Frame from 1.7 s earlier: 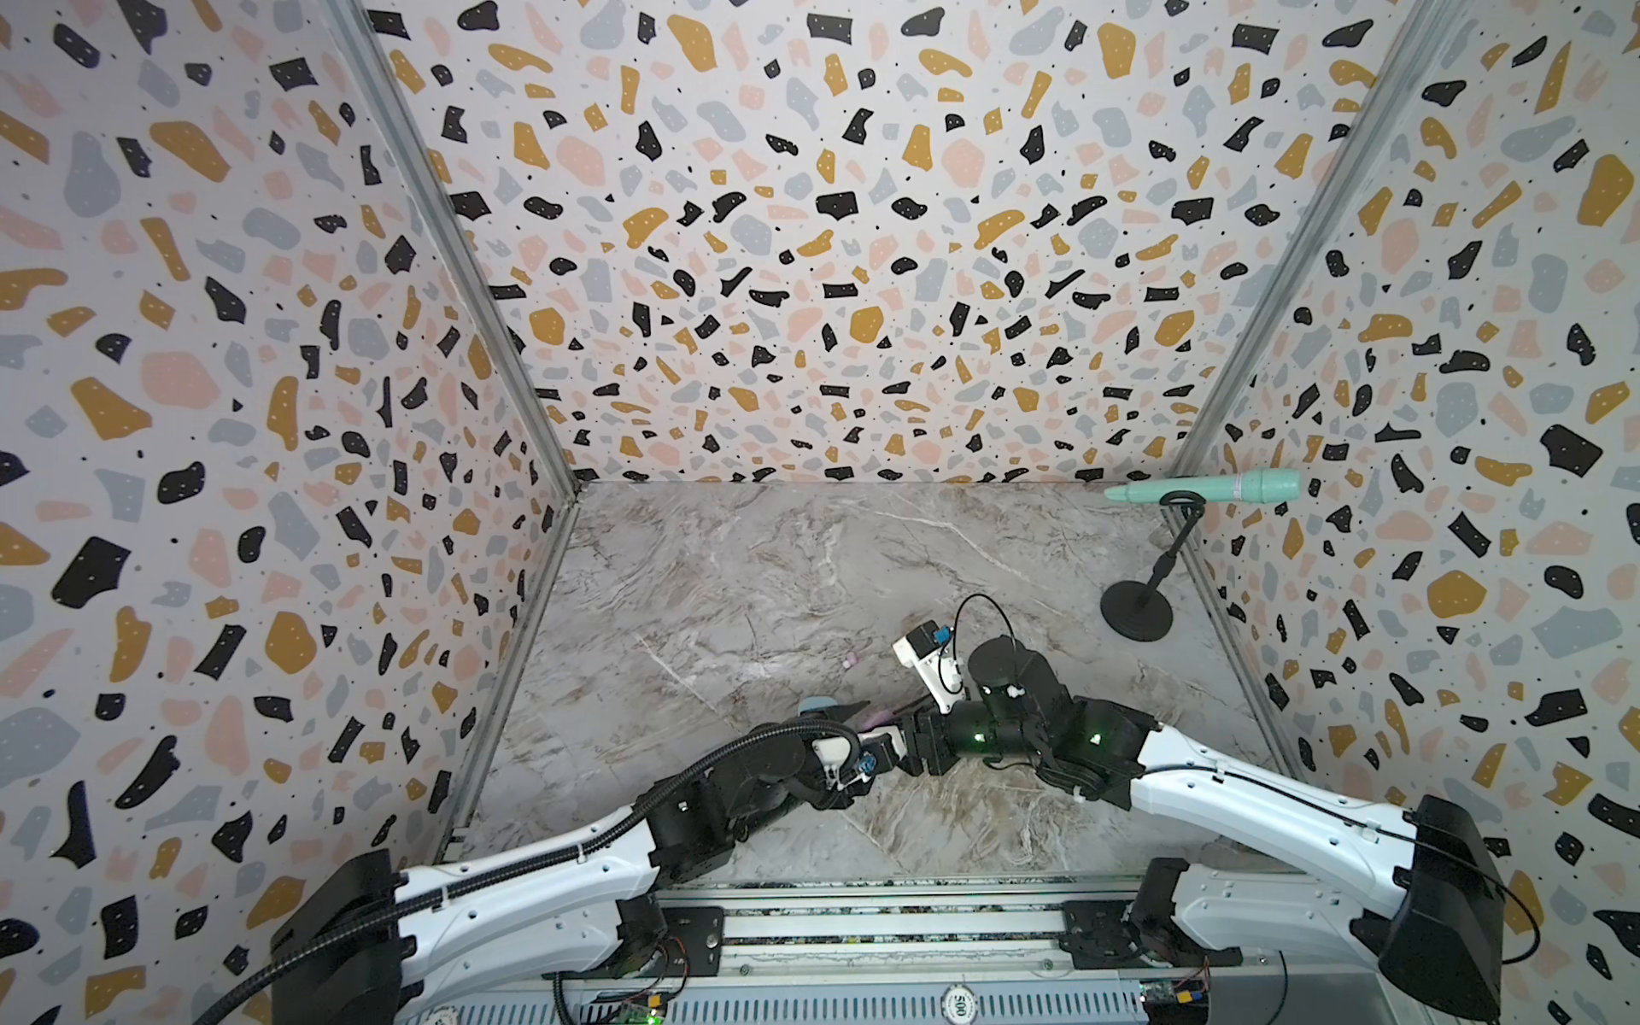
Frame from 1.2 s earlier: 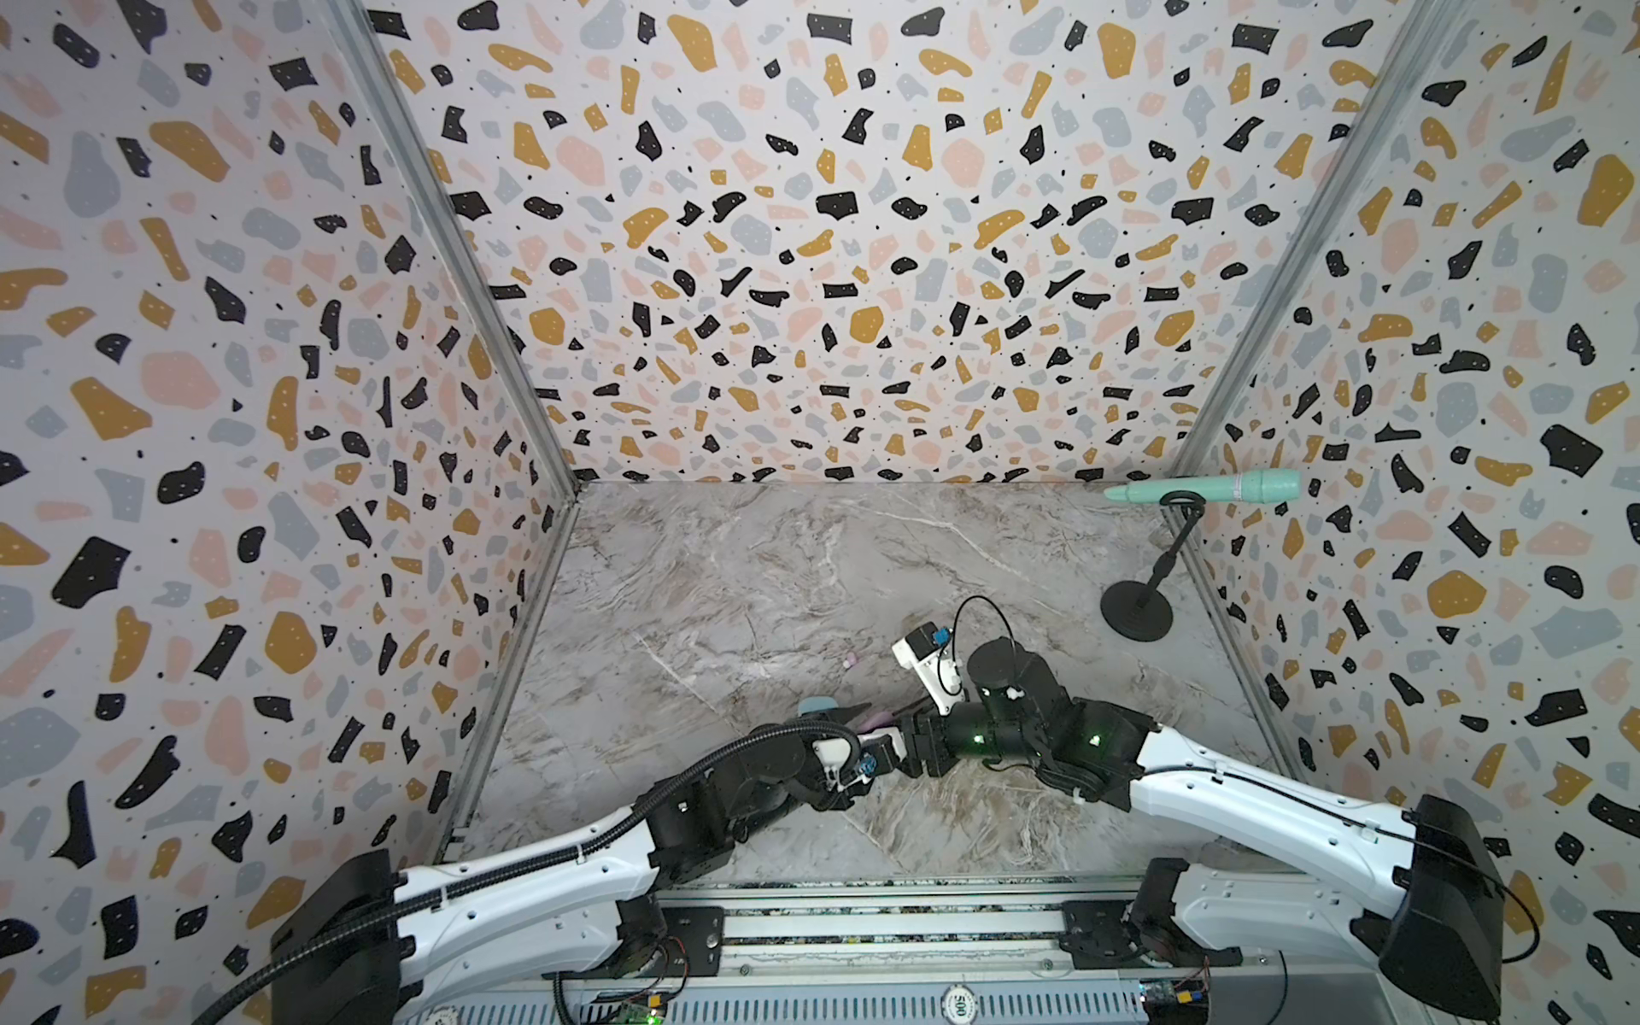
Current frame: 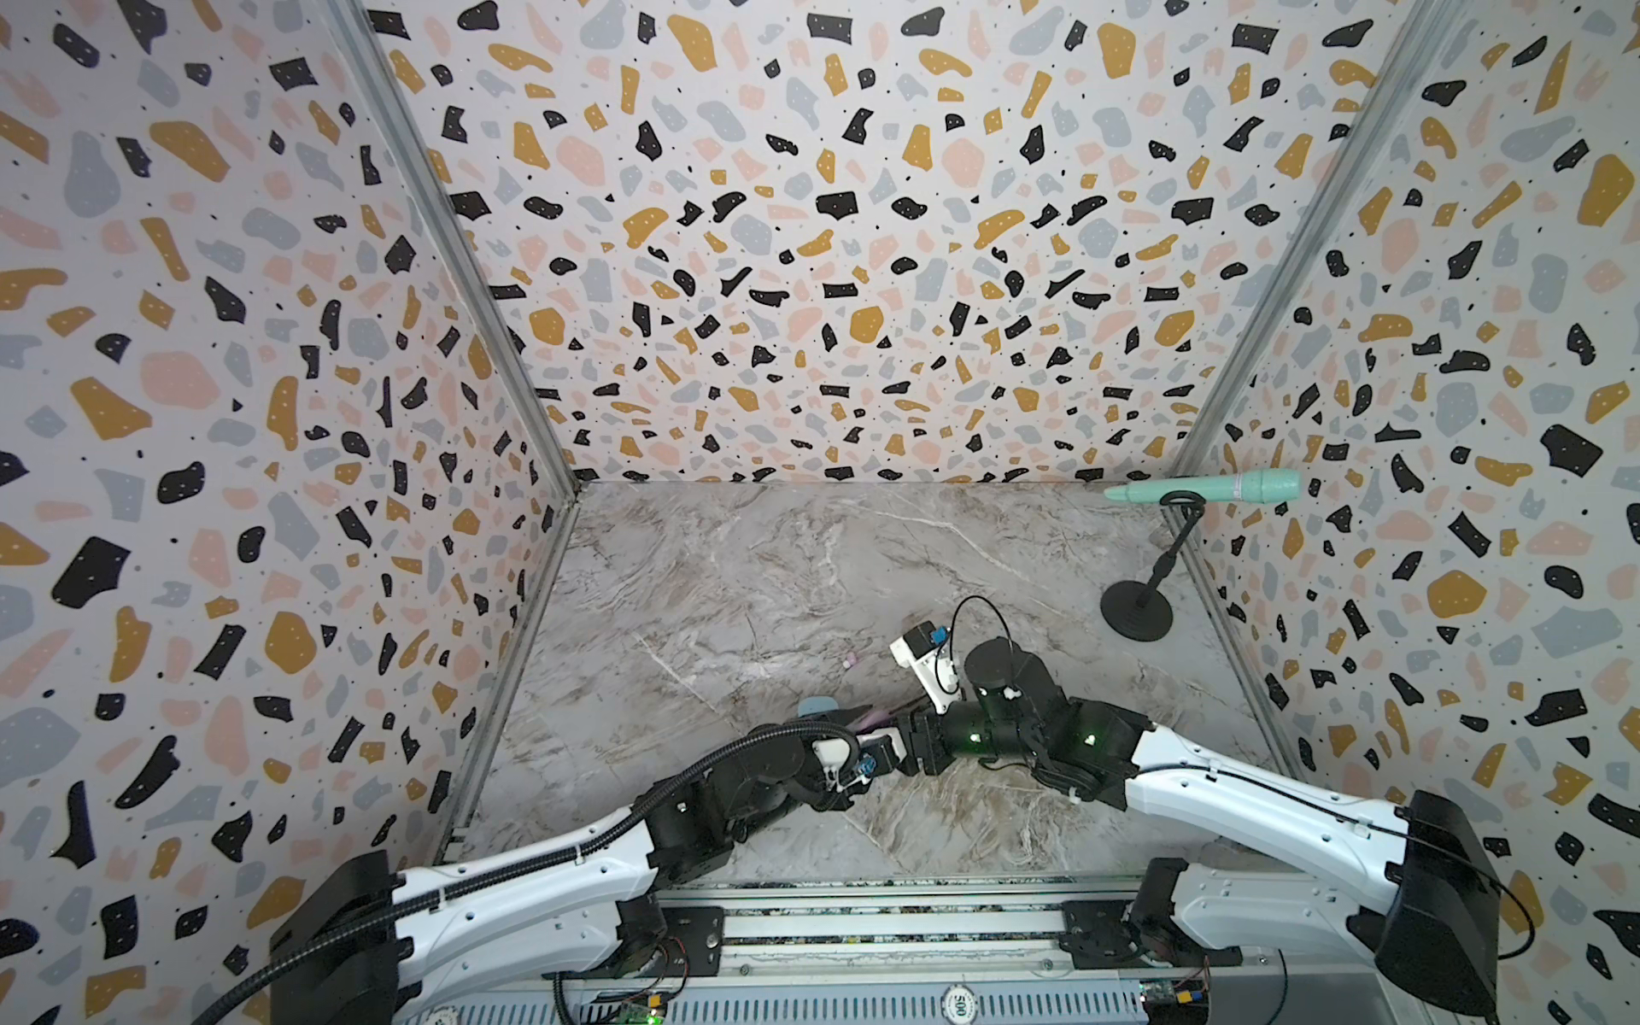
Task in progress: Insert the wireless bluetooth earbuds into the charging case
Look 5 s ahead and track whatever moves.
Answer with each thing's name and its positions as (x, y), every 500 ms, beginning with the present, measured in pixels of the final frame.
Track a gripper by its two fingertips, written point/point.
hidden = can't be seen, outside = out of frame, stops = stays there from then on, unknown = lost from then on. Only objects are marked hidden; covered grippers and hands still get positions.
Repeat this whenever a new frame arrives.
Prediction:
pink charging case: (876, 733) (876, 733) (876, 733) (877, 737) (882, 747) (885, 761) (887, 779) (889, 789) stops
robot's left gripper: (870, 708)/(885, 747) (871, 713)/(883, 745) (872, 713)/(884, 745) (876, 715)/(888, 747) (879, 732)/(889, 766) (886, 749)/(898, 784) (884, 765)/(895, 801) (892, 778)/(902, 814) stops
robot's right gripper: (859, 739)/(881, 724) (859, 740)/(881, 726) (859, 740)/(881, 726) (859, 741)/(895, 719) (897, 724)/(931, 695) (932, 751)/(959, 704) (930, 791)/(941, 745) (905, 818)/(916, 773) (900, 808)/(913, 769) stops

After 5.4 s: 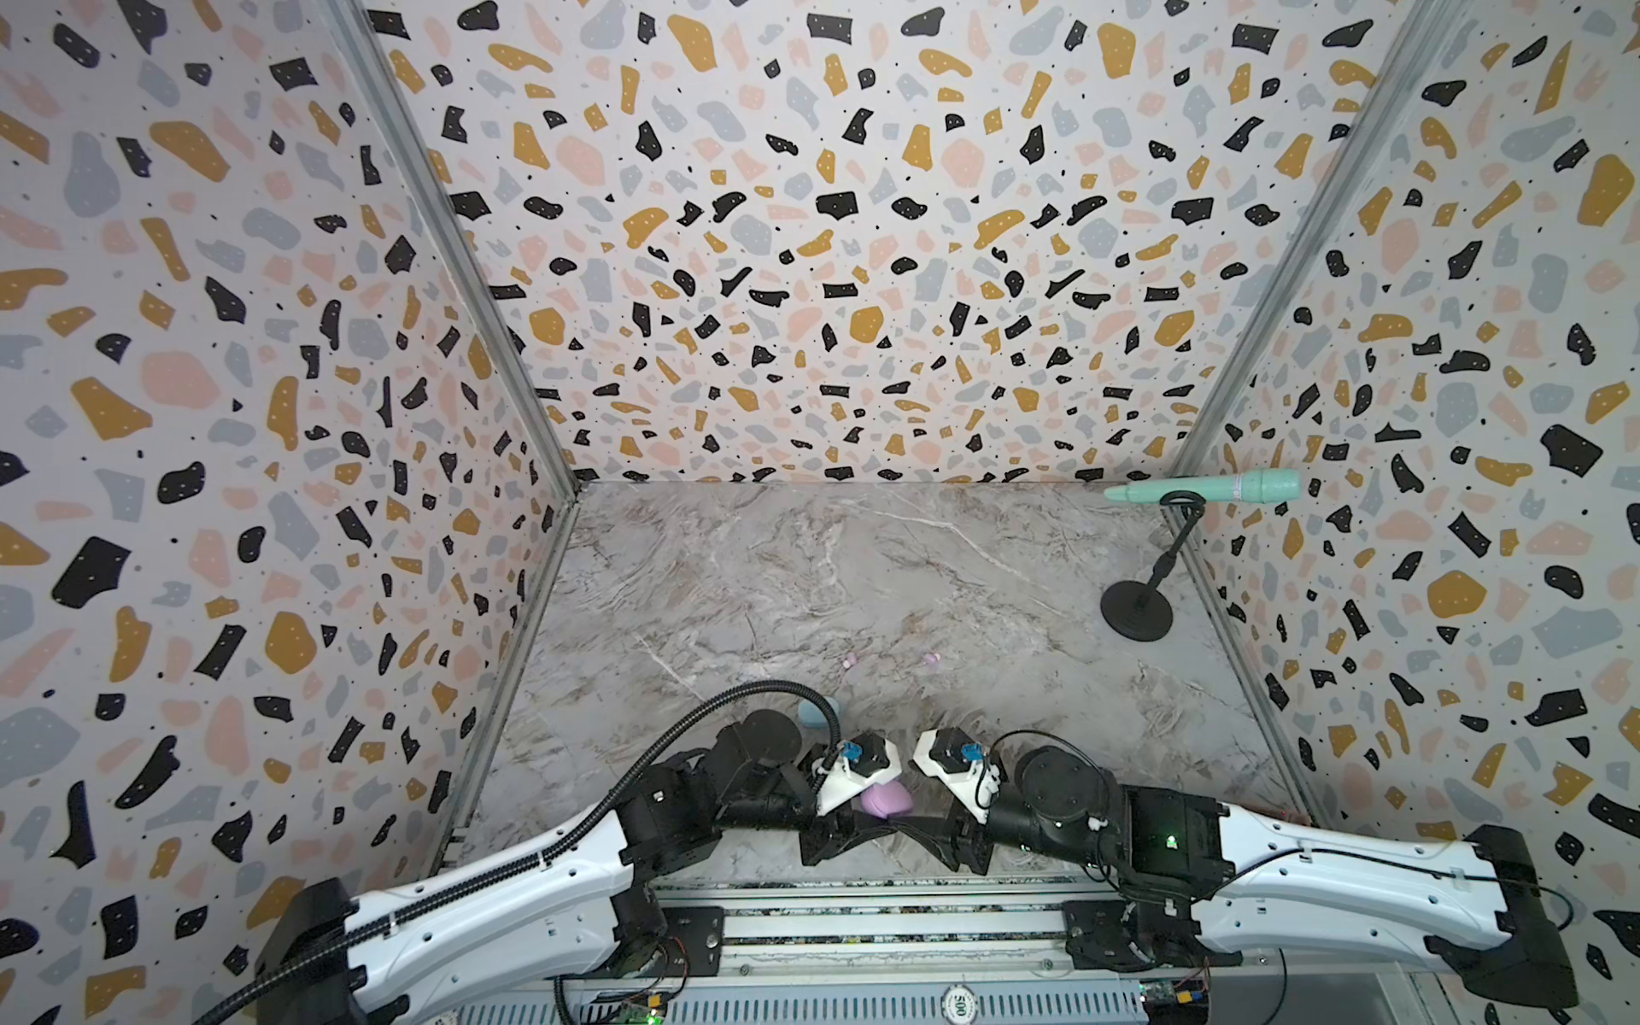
pink charging case: (881, 797) (877, 797) (879, 795) (879, 800) (881, 802) (881, 802) (884, 802) (886, 802) (887, 798) (895, 776) (915, 745)
robot's left gripper: (890, 793)/(897, 828) (884, 793)/(892, 828) (887, 790)/(895, 824) (890, 794)/(897, 829) (891, 796)/(898, 831) (892, 796)/(899, 831) (896, 795)/(902, 830) (896, 798)/(902, 833) (894, 786)/(904, 842) (884, 742)/(906, 830) (729, 647)/(805, 683)
robot's right gripper: (890, 822)/(908, 773) (885, 813)/(903, 771) (894, 799)/(912, 763) (899, 791)/(916, 762) (893, 786)/(904, 764) (893, 782)/(901, 767) (896, 778)/(903, 766) (899, 776)/(902, 769) (899, 773)/(902, 767) (908, 750)/(911, 745) (947, 702)/(951, 697)

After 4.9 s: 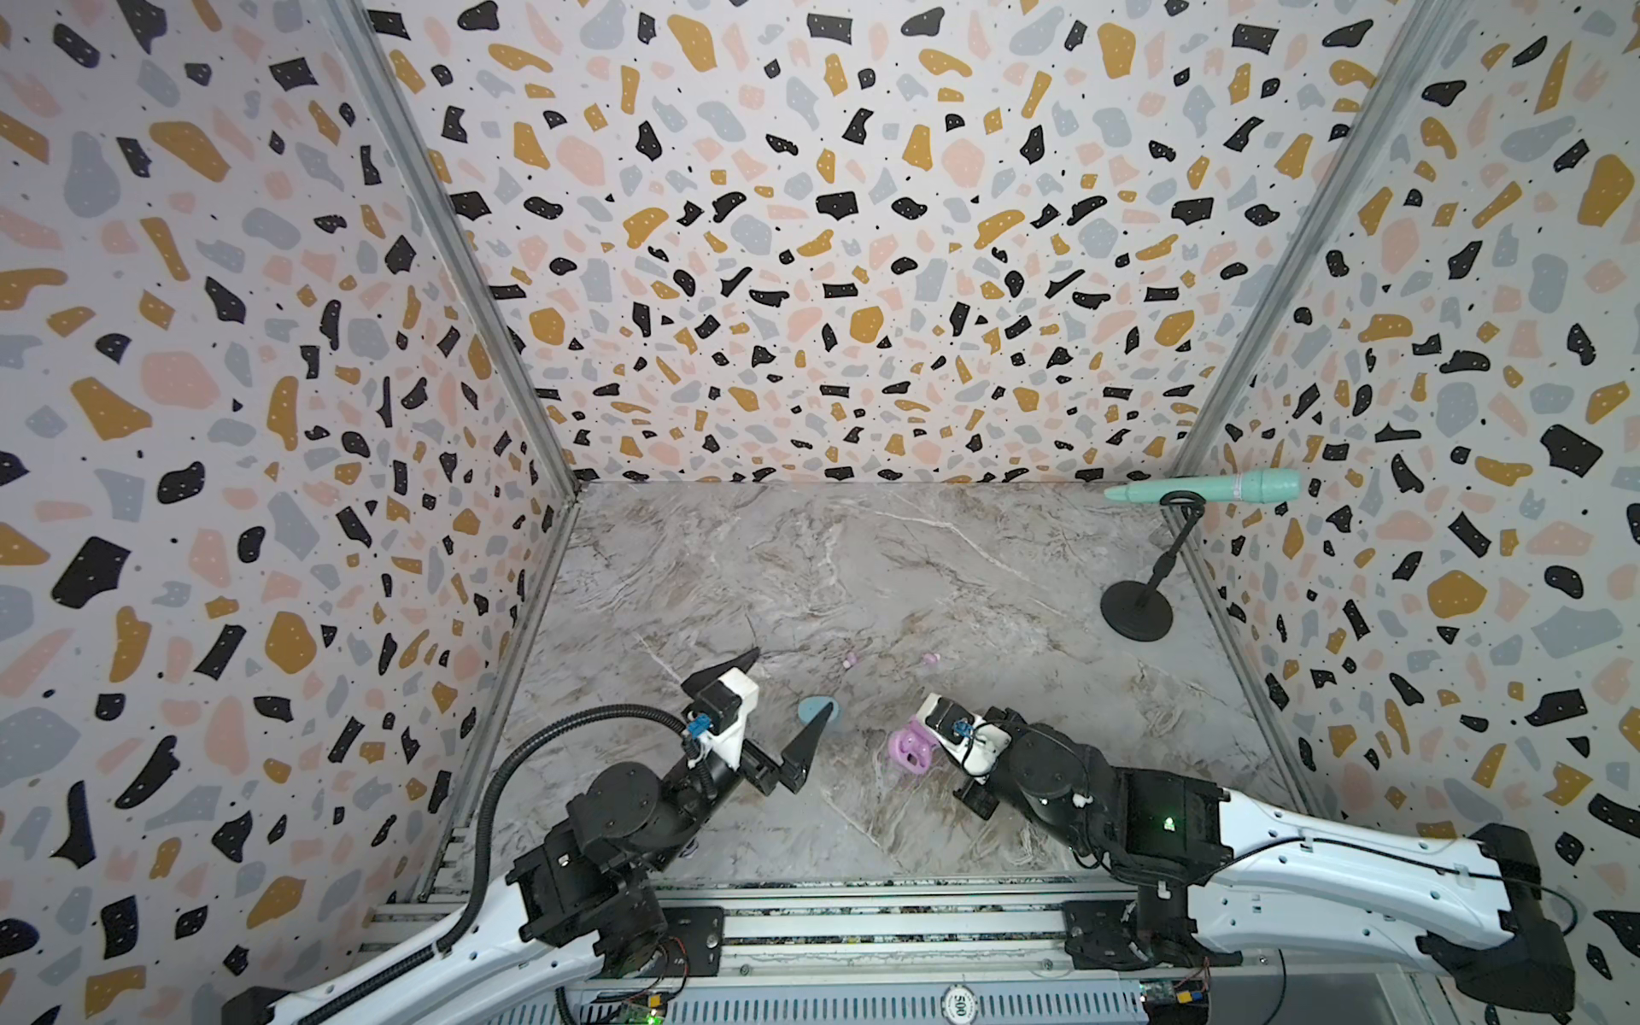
pink charging case: (912, 748) (921, 734) (922, 722) (905, 713) (892, 707) stops
robot's left gripper: (764, 651)/(832, 704) (690, 645)/(774, 658) (675, 644)/(761, 654) stops
robot's right gripper: (929, 725)/(933, 721) (957, 692)/(960, 687) (927, 696)/(928, 691) (907, 692)/(907, 687) (898, 681)/(899, 677) (895, 683)/(895, 678) (887, 679)/(887, 675) (883, 682)/(884, 677) stops

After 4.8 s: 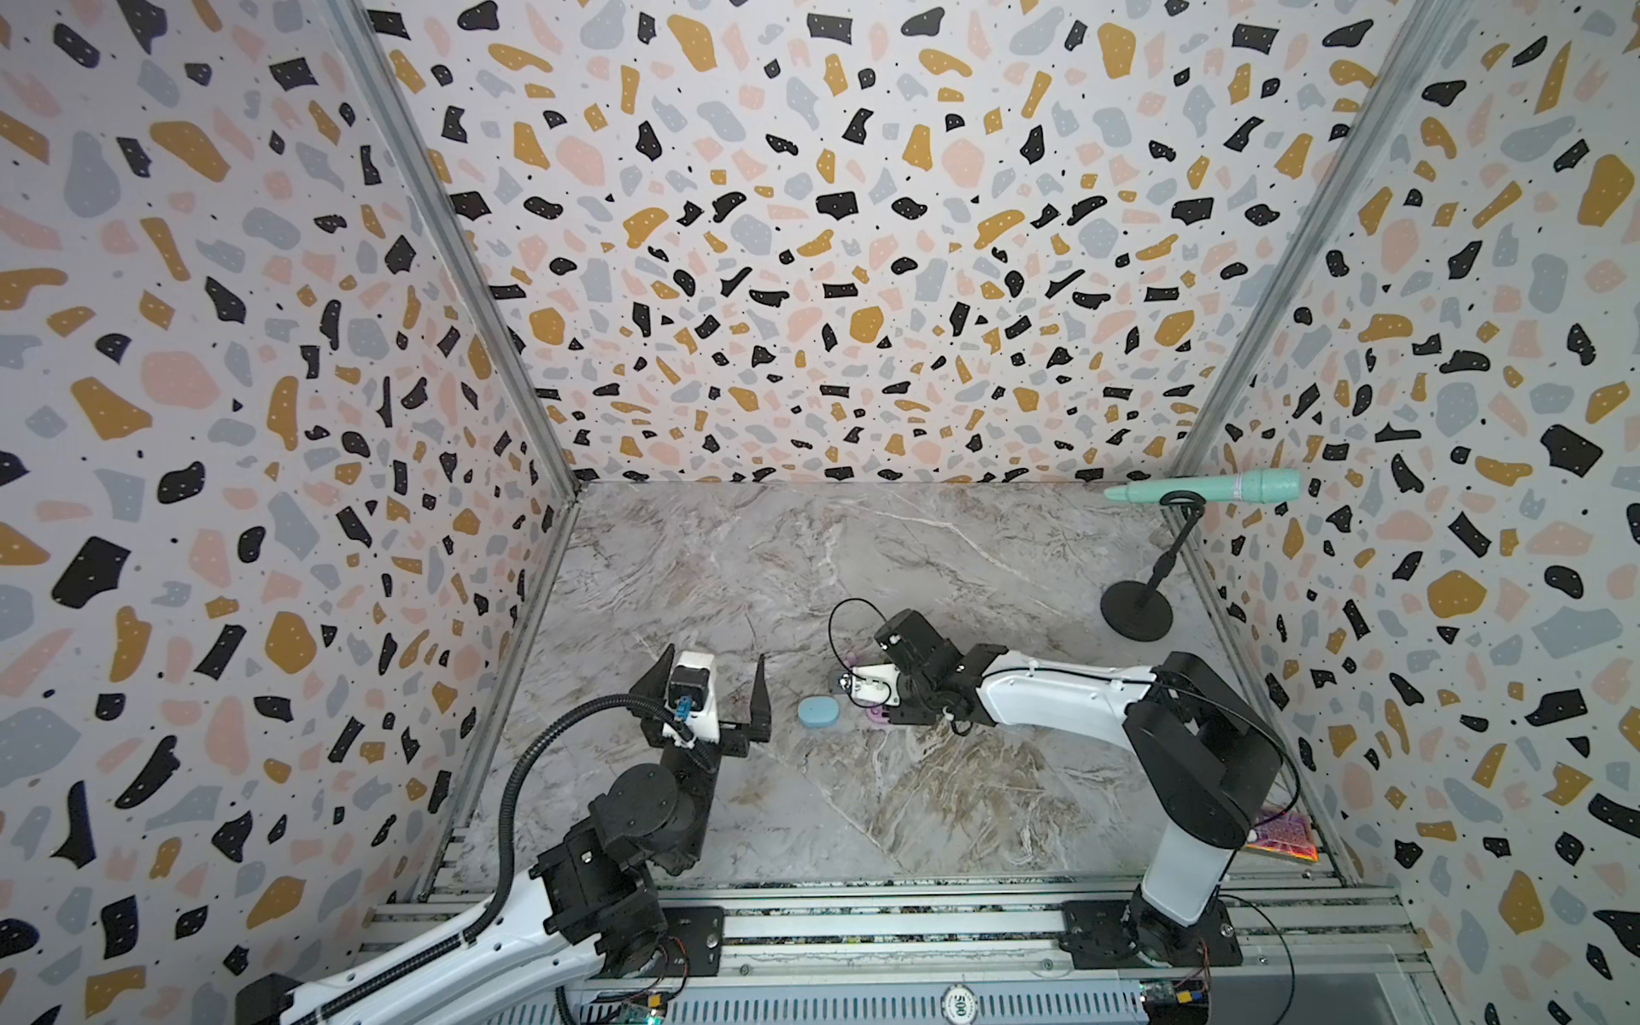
robot's left gripper: (677, 647)/(762, 657) (680, 647)/(764, 658) (678, 647)/(762, 654) (693, 626)/(776, 635) (714, 624)/(794, 637) (723, 627)/(801, 641) (729, 629)/(805, 649) (724, 626)/(802, 644) (734, 633)/(810, 655) (734, 632)/(809, 654) (776, 650)/(842, 686)
robot's right gripper: (880, 691)/(883, 675) (876, 684)/(879, 664) (878, 661)/(899, 610) (927, 676)/(979, 618) (955, 665)/(1014, 630) (940, 668)/(997, 638) (928, 660)/(986, 642) (914, 653)/(956, 639) (915, 652)/(943, 643) stops

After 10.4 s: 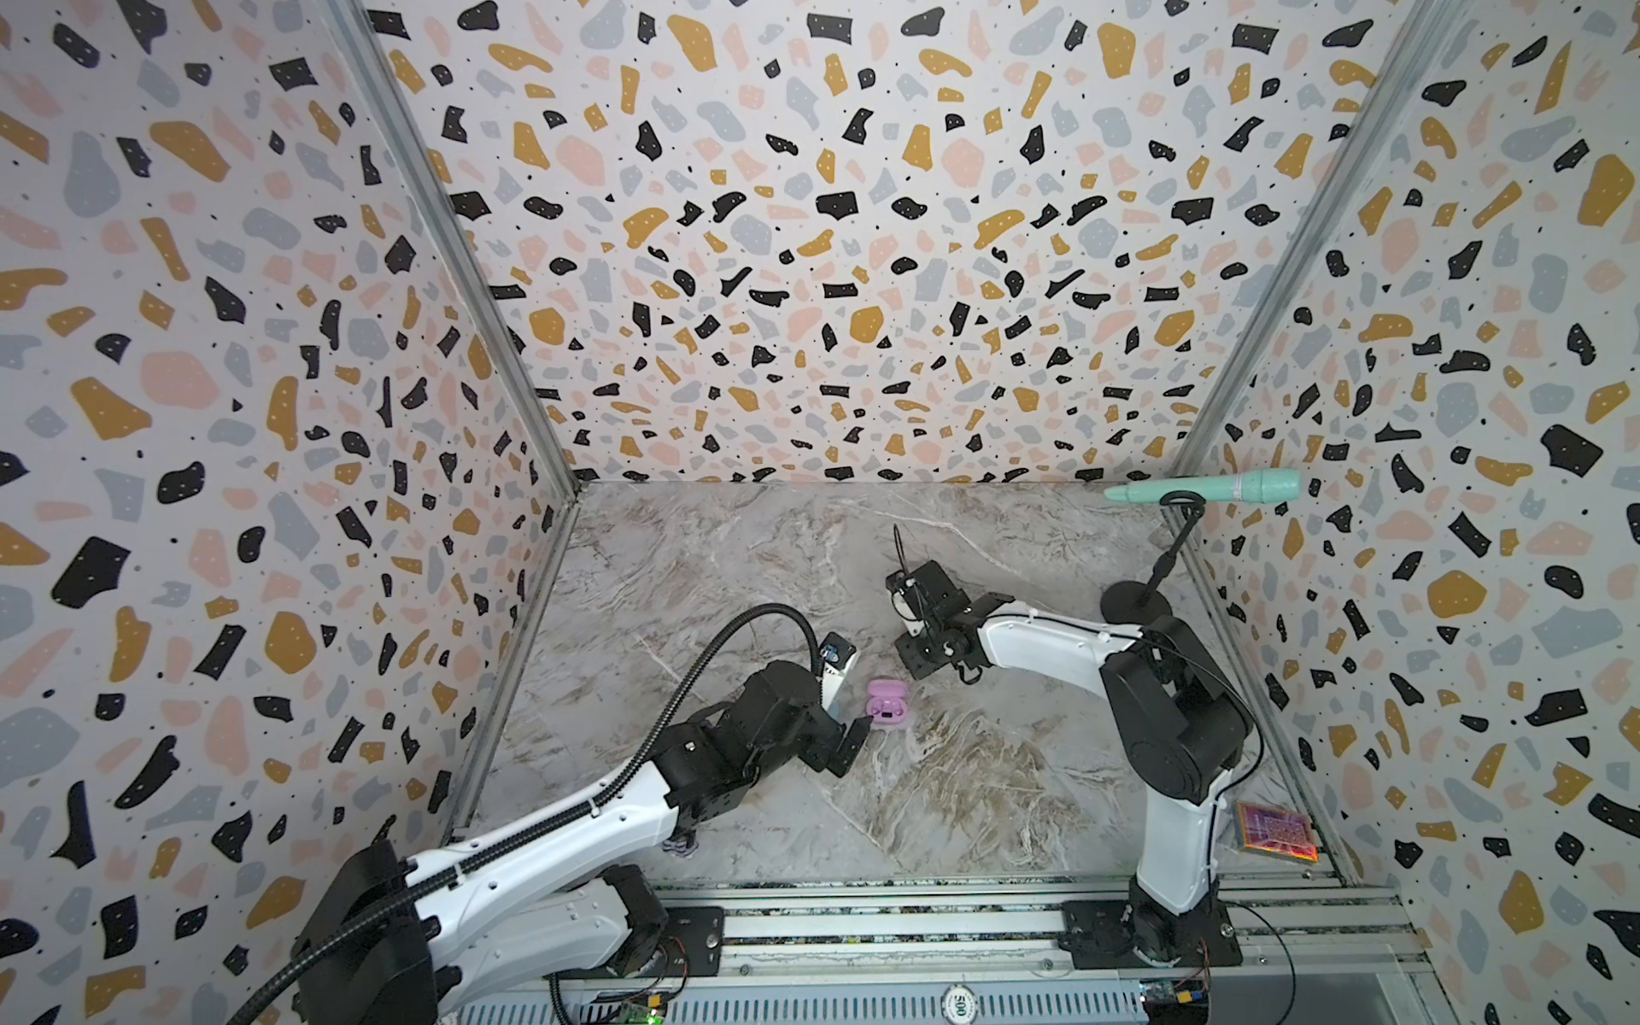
robot's left gripper: (811, 676)/(868, 720) (811, 676)/(868, 720) (811, 676)/(868, 720) (811, 676)/(868, 720) (811, 676)/(868, 720) (810, 676)/(868, 720) (805, 668)/(864, 712) (782, 670)/(847, 710) stops
robot's right gripper: (907, 649)/(922, 642) (908, 651)/(922, 644) (909, 649)/(922, 642) (911, 647)/(921, 641) (915, 645)/(922, 641) (915, 640)/(922, 637) (914, 663)/(922, 660) (906, 691)/(914, 687) (900, 702)/(908, 699) stops

